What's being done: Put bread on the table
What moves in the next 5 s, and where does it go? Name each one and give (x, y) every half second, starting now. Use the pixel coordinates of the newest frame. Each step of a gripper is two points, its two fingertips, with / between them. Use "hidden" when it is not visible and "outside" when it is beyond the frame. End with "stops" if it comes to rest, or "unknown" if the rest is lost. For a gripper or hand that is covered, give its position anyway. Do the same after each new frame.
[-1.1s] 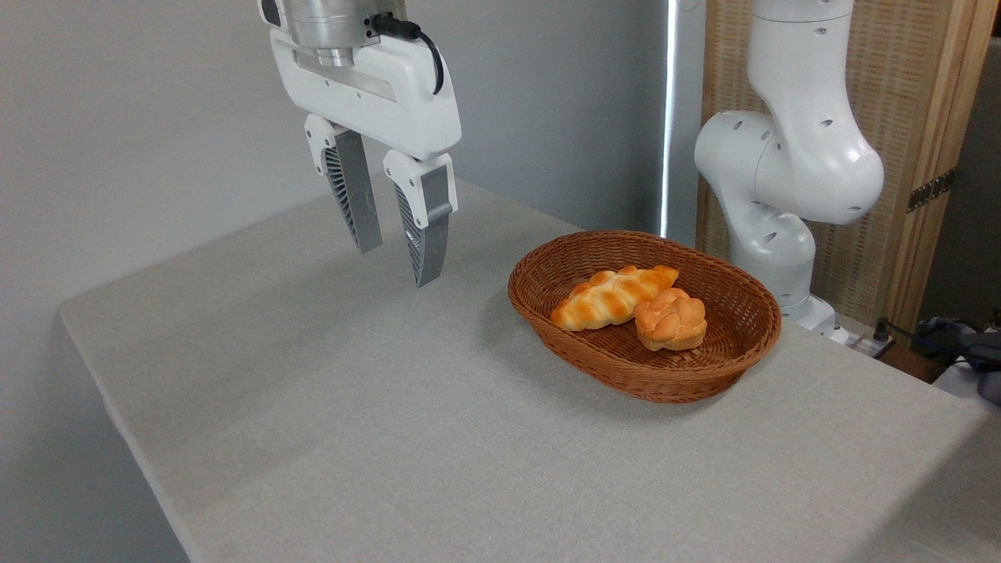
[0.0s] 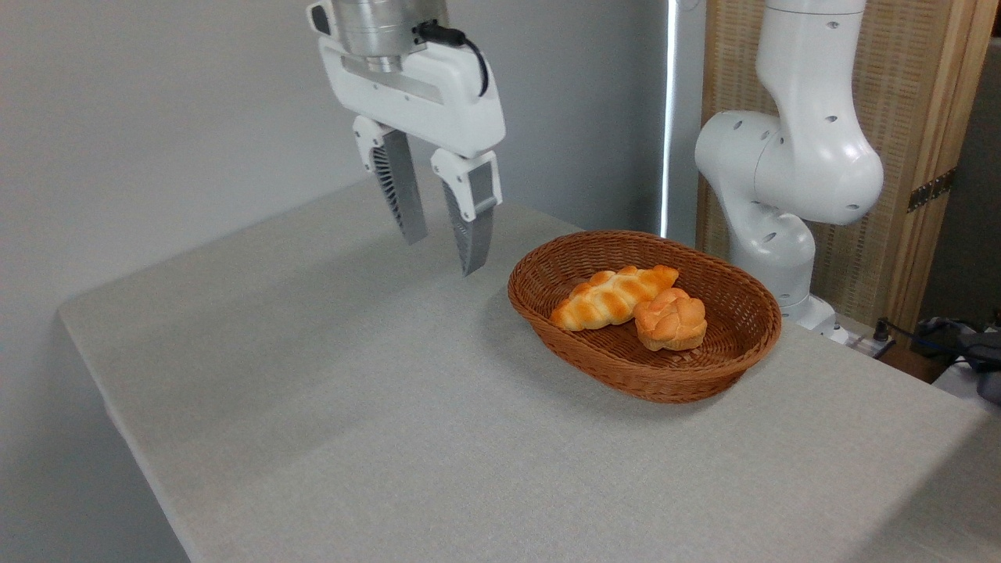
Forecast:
white gripper with grey fingers: (416, 241)/(474, 272) (499, 234)/(550, 270) (591, 251)/(636, 290) (645, 273)/(691, 312) (673, 291)/(718, 330) (676, 296)/(721, 335) (666, 289)/(712, 328) (648, 280)/(690, 322) (654, 297)/(693, 336) (659, 303)/(701, 342) (659, 309)/(702, 348)

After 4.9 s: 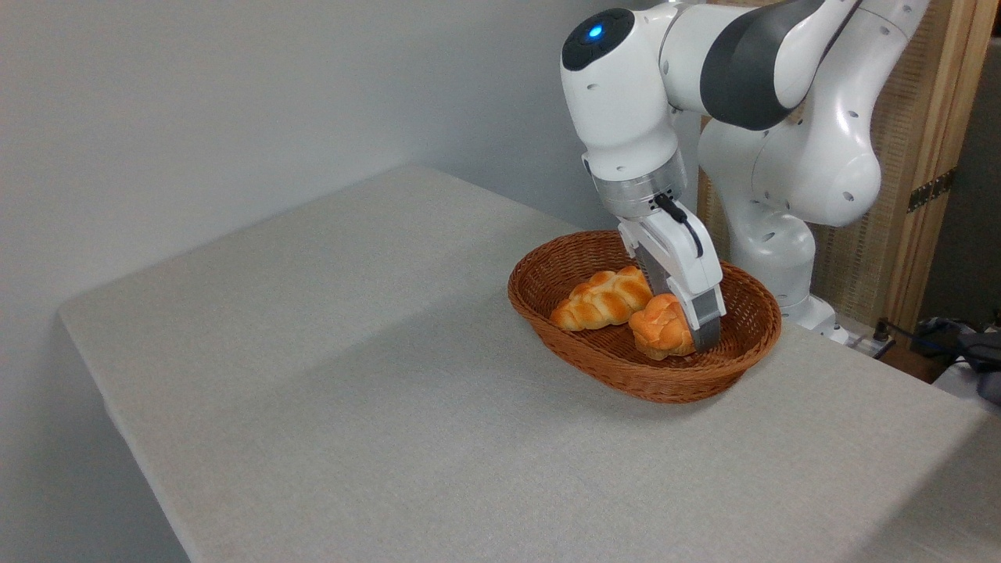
round orange bread roll: (665, 325) (655, 330) (647, 326) (604, 298) (505, 286) (393, 333) (339, 378) (316, 413) stops
white gripper with grey fingers: (663, 308)/(707, 347) (648, 313)/(686, 351) (643, 313)/(670, 340) (603, 285)/(625, 309) (507, 276)/(523, 300) (400, 323)/(409, 350) (349, 368)/(353, 397) (338, 353)/(343, 400) (341, 309)/(362, 353) (355, 276)/(418, 312) (373, 273)/(430, 302)

